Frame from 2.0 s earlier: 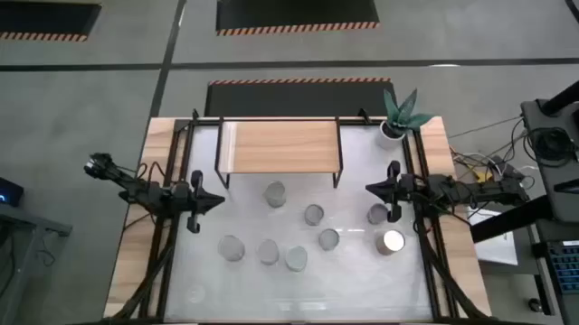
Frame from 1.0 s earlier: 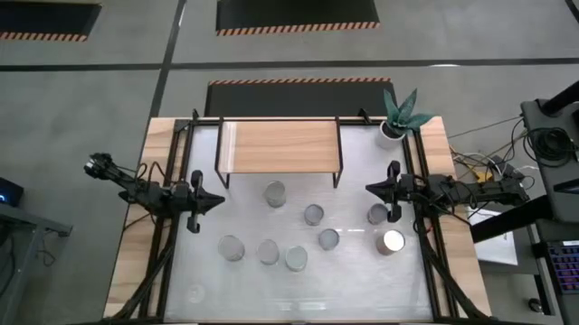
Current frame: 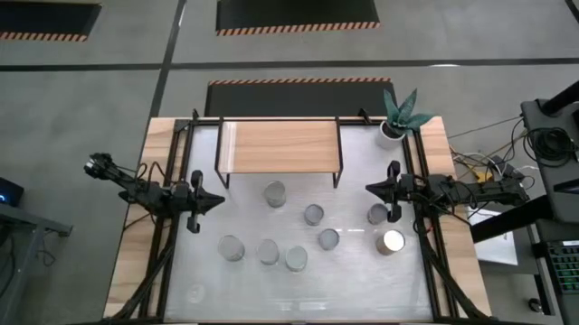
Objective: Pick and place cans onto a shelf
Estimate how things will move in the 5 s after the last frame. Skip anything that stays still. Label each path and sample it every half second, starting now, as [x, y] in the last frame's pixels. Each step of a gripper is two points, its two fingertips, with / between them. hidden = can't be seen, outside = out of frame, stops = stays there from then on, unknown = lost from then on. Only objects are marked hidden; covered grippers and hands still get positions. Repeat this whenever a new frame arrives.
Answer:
robot's left gripper: [225, 200]/[225, 200] [225, 200]/[225, 200] [225, 200]/[225, 200] [221, 193]/[221, 193] [205, 182]/[205, 182] [235, 198]/[235, 198] [260, 232]/[260, 232] [265, 264]/[265, 264] [267, 251]/[267, 260] [271, 253]/[270, 262] [269, 258]/[269, 259]
robot's right gripper: [364, 189]/[364, 189] [364, 189]/[364, 189] [364, 189]/[364, 189] [364, 188]/[364, 188] [379, 170]/[379, 170] [392, 166]/[392, 166] [377, 166]/[377, 166] [374, 168]/[374, 168] stops

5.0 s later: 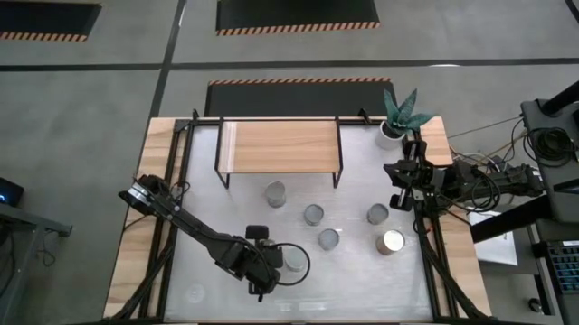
can with green label: [268, 251] [266, 245] [264, 227] [261, 183] [257, 146] [248, 139] [245, 141] [244, 142] [244, 142] [244, 139] [243, 132]
robot's left gripper: [269, 258]/[269, 259] [265, 251]/[265, 251] [264, 235]/[264, 235] [259, 190]/[259, 190] [252, 149]/[252, 149] [245, 141]/[245, 141] [242, 143]/[242, 143] [242, 141]/[242, 145] [240, 132]/[240, 133] [240, 131]/[240, 131] [238, 121]/[238, 121]

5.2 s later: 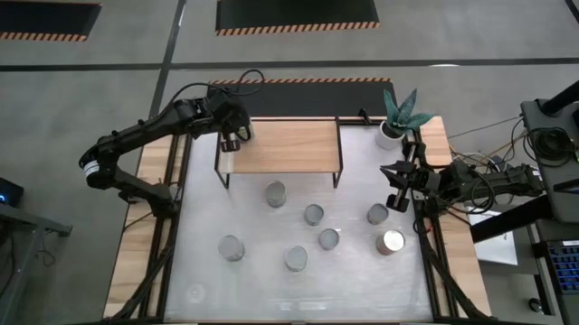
can with green label: [232, 248] [232, 248] [232, 248] [232, 248] [232, 248] [232, 247] [233, 247] [239, 237] [249, 209] [244, 167] [240, 158]
robot's left gripper: [238, 120]/[238, 120] [245, 127]/[245, 127] [241, 224]/[241, 224] [236, 258]/[236, 258] [231, 252]/[233, 262] [233, 249]/[235, 255] [234, 253]/[234, 253] [237, 249]/[237, 249] [245, 218]/[245, 218] [236, 169]/[236, 169] [235, 155]/[235, 155]

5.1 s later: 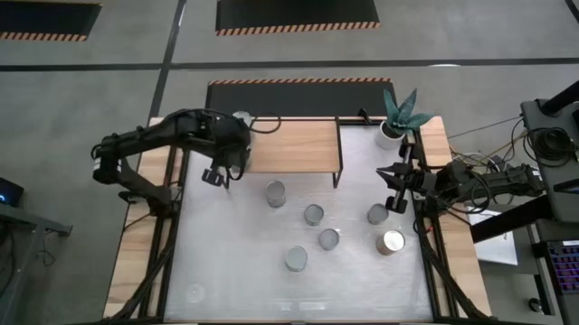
robot's left gripper: [236, 157]/[236, 157] [237, 158]/[237, 158] [236, 157]/[236, 157] [237, 155]/[236, 159] [241, 149]/[240, 154] [244, 140]/[244, 140] [242, 149]/[242, 149] [242, 144]/[242, 144] [260, 187]/[260, 187] [271, 214]/[271, 214] [275, 201]/[275, 201]
robot's right gripper: [366, 173]/[367, 173] [366, 173]/[366, 173] [366, 173]/[366, 173] [366, 173]/[367, 173] [367, 173]/[367, 173] [367, 173]/[367, 173] [368, 173]/[368, 173] [368, 173]/[368, 173] [360, 177]/[360, 177] [358, 197]/[358, 196] [360, 197]/[360, 197]

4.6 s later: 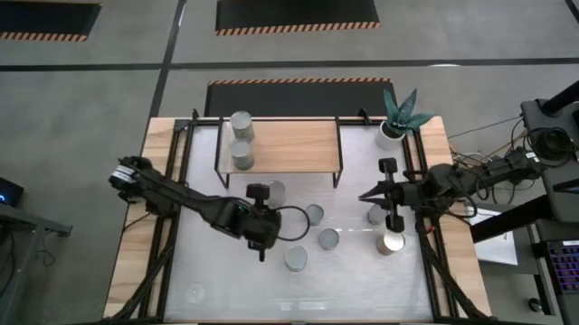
can with yellow-green label: [275, 194] [275, 193] [275, 193] [274, 193] [280, 199] [291, 184] [283, 150] [277, 127] stops
robot's left gripper: [272, 212]/[272, 212] [277, 200]/[277, 201] [273, 194]/[273, 201] [274, 197]/[274, 197] [280, 208]/[280, 208] [289, 188]/[289, 188] [282, 142]/[282, 142] [276, 127]/[276, 127] stops

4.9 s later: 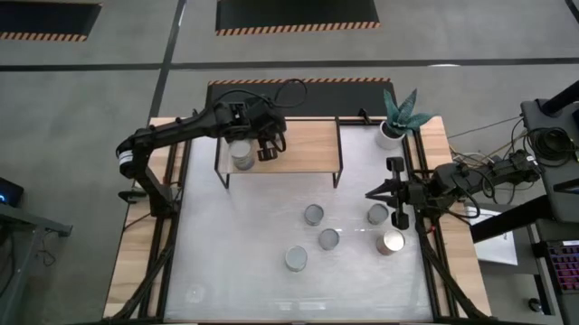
robot's left gripper: [274, 128]/[274, 128] [274, 129]/[274, 129] [273, 129]/[273, 129] [274, 130]/[274, 131] [274, 128]/[274, 132] [274, 133]/[275, 138] [283, 207]/[283, 212] [293, 253]/[292, 258] [294, 257]/[291, 266] [294, 261]/[291, 272] [294, 266]/[293, 268]

